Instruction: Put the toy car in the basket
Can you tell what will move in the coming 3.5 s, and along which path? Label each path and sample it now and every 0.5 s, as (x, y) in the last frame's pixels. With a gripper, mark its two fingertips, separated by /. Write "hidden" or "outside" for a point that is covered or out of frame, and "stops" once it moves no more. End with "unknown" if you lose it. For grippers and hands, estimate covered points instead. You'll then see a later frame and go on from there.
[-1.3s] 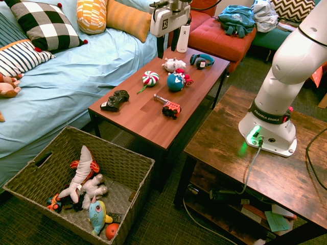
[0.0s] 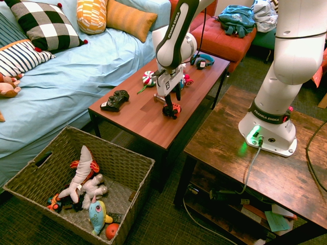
red toy truck: (170, 108) (169, 107) (167, 106) (168, 104) (164, 107) (148, 142) (129, 181) (114, 213)
robot gripper: (171, 110)/(179, 101) (168, 112)/(174, 102) (166, 112)/(171, 102) (168, 107)/(172, 101) (165, 108)/(169, 102) (151, 119)/(155, 109) (135, 132)/(140, 118) (123, 142)/(128, 125)

